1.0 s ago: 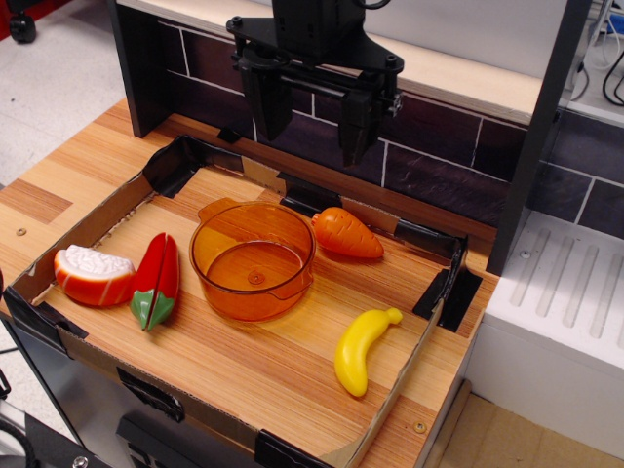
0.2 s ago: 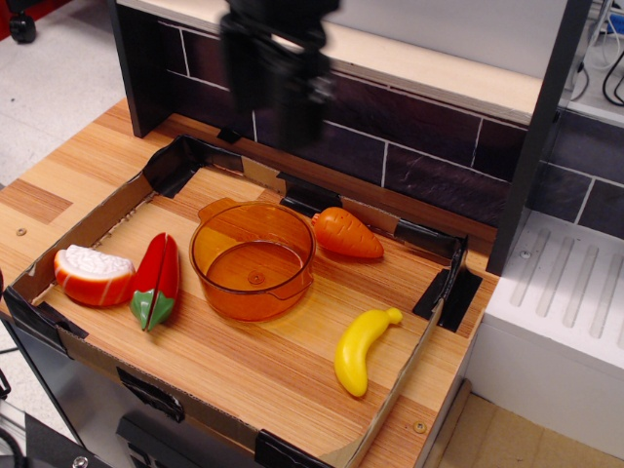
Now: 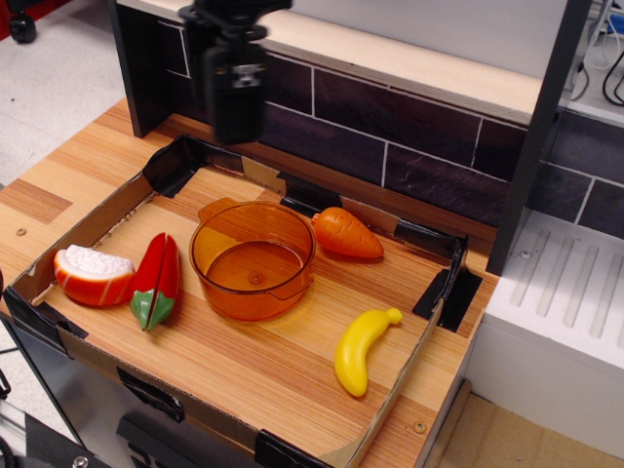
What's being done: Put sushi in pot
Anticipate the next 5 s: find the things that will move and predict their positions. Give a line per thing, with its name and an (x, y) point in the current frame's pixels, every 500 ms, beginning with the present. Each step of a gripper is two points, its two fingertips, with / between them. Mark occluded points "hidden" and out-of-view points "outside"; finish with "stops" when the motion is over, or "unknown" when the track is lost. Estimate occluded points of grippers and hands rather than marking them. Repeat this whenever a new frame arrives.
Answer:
salmon sushi toy: (95, 276) (95, 276) (95, 276) (95, 276) (95, 276) (94, 276) (86, 270) (107, 227) (153, 164) (224, 201) (263, 231)
black robot gripper: (208, 110)/(237, 140) (140, 149)/(121, 193) (90, 173)/(55, 222) (94, 205)/(56, 252) (95, 237)/(57, 286) (100, 253)/(68, 296) (96, 254)/(67, 293) (114, 212)/(88, 250) (159, 149)/(137, 186) (230, 185)/(217, 223) (265, 217)/(256, 253)

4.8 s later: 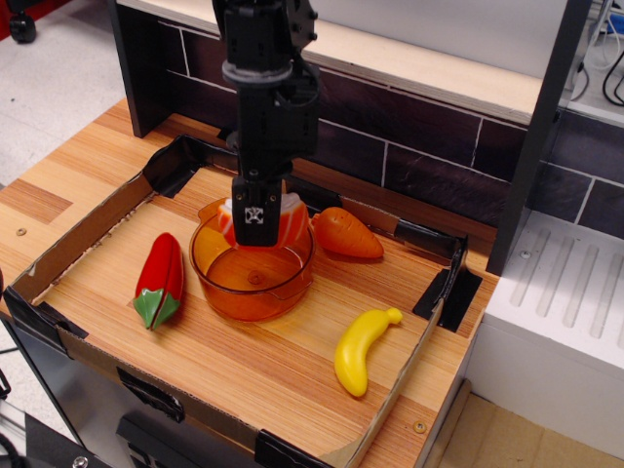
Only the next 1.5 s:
salmon sushi toy: (263, 220) (263, 248) (263, 257) (262, 259)
black robot gripper: (264, 207)/(255, 244) (265, 232)/(256, 267) (265, 212)/(258, 254) (253, 172)/(247, 216)

